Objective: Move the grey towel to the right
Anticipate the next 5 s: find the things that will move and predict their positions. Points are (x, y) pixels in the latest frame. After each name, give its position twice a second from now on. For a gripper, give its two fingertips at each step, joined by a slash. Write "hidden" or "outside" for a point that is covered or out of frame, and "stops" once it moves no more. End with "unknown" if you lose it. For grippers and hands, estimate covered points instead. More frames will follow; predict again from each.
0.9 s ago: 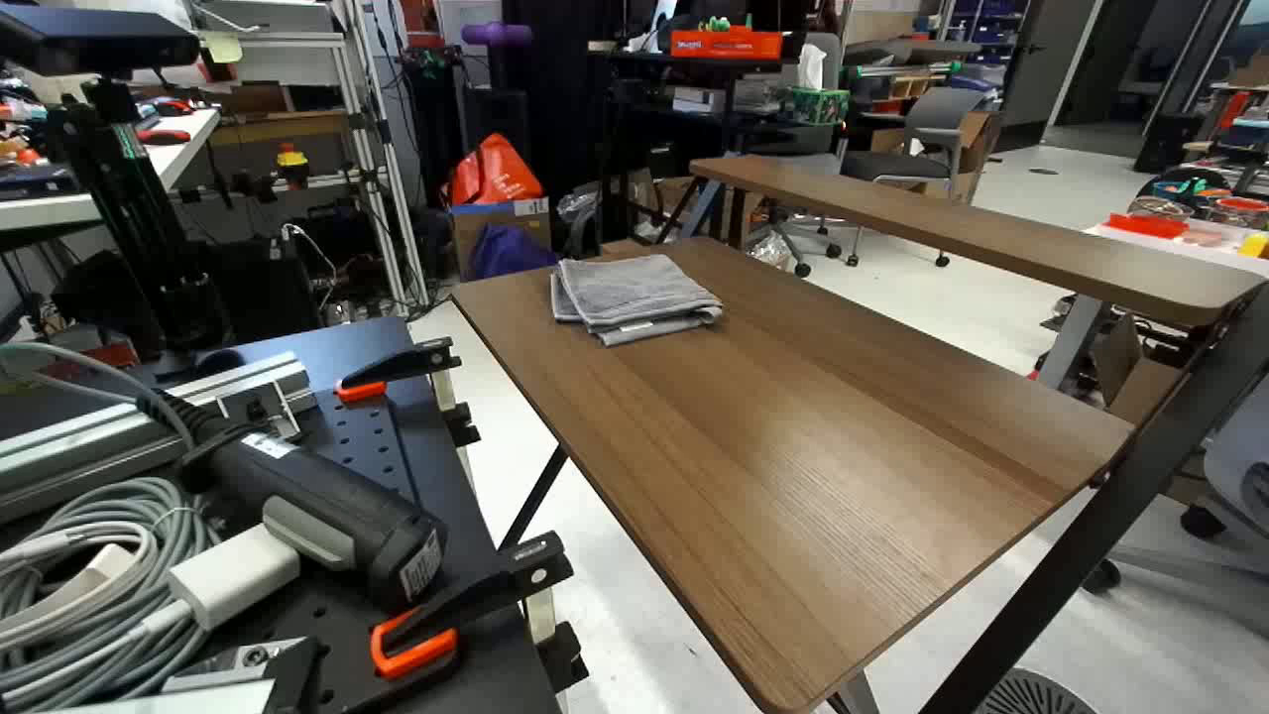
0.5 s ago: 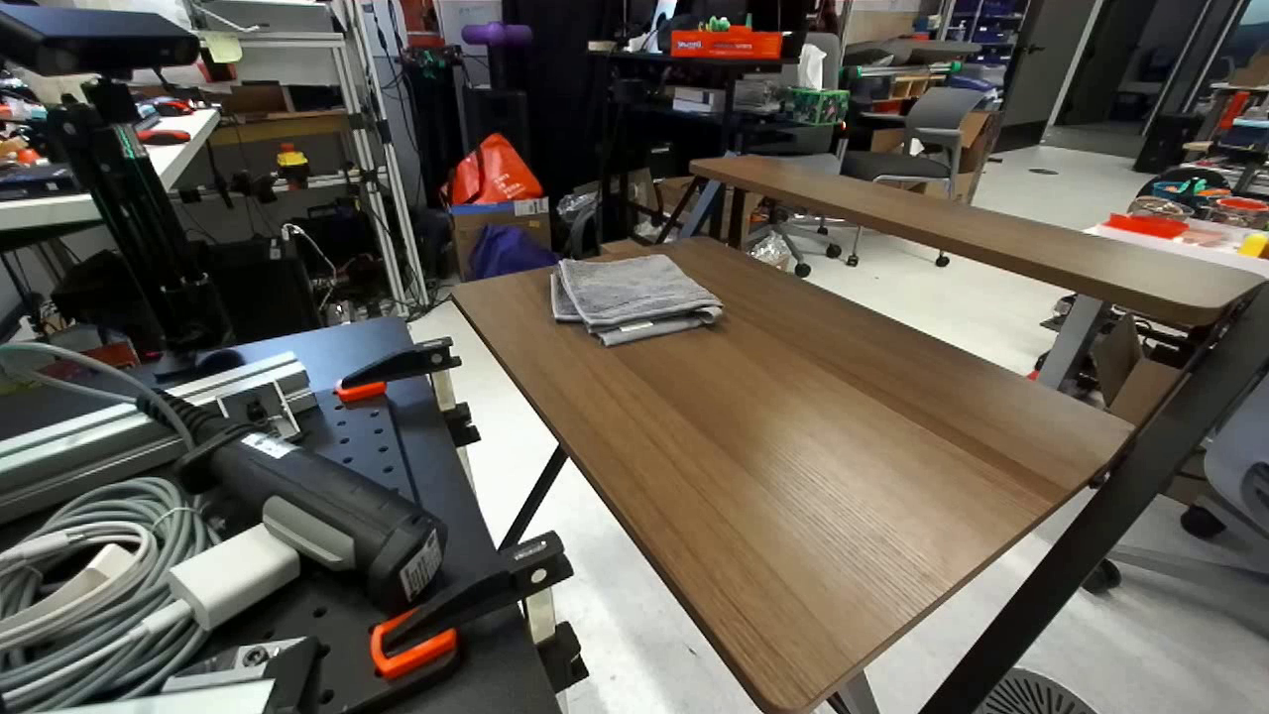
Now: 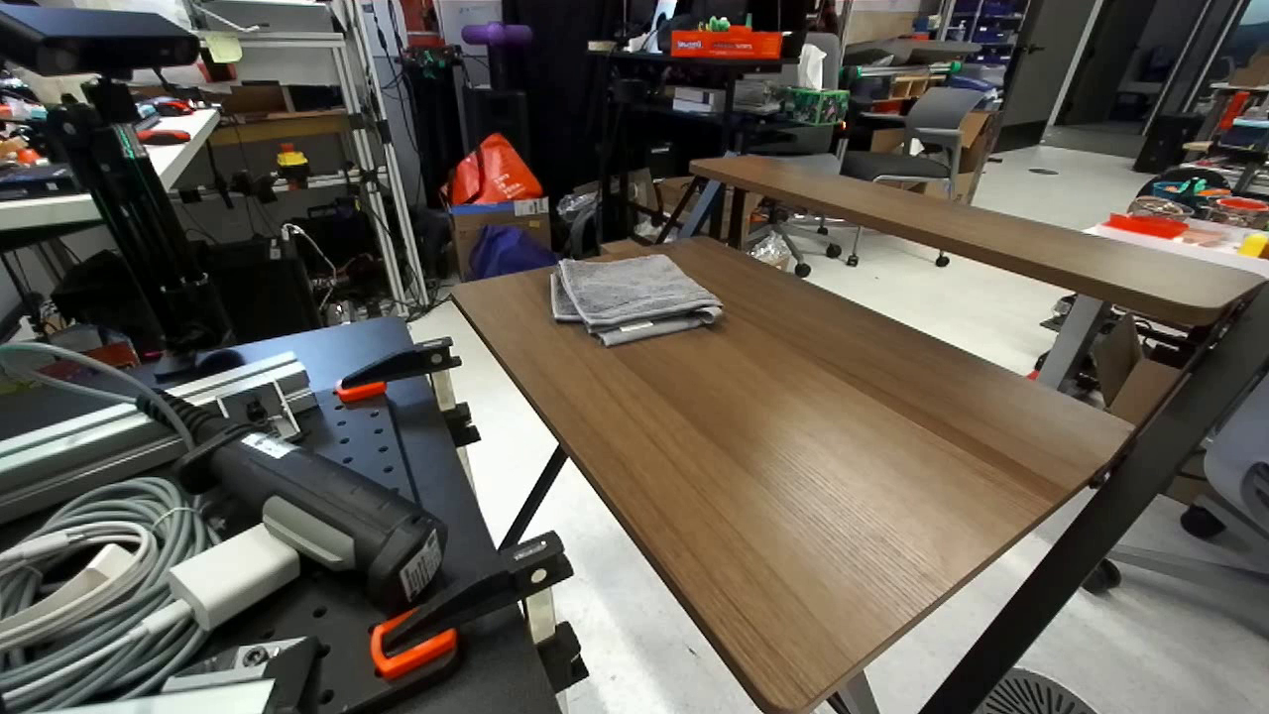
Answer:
black robot gripper: outside outside outside outside outside outside outside outside (510, 107)/(555, 99) (544, 171)/(586, 158) (584, 246)/(622, 227)

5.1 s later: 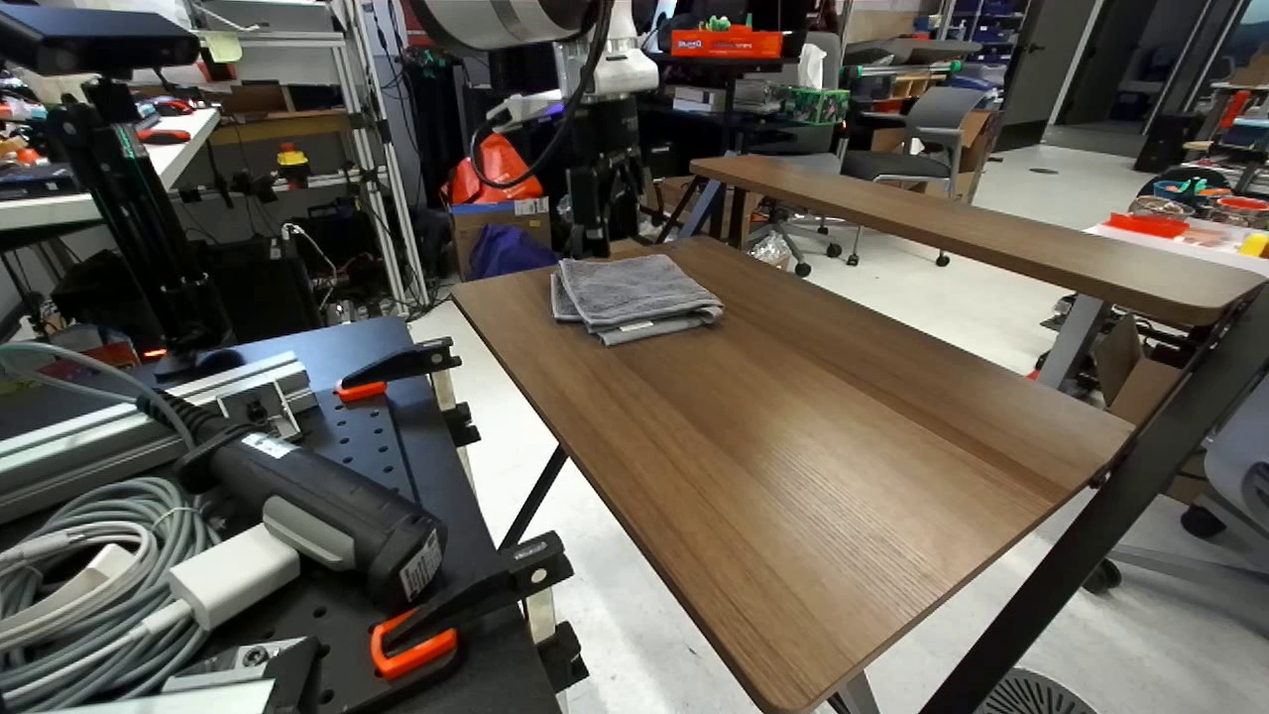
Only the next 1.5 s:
grey towel: (634, 298) (653, 304) (672, 311) (740, 359)
black robot gripper: (589, 256)/(627, 236) (622, 290)/(657, 266) (654, 323)/(688, 296) (714, 373)/(764, 342)

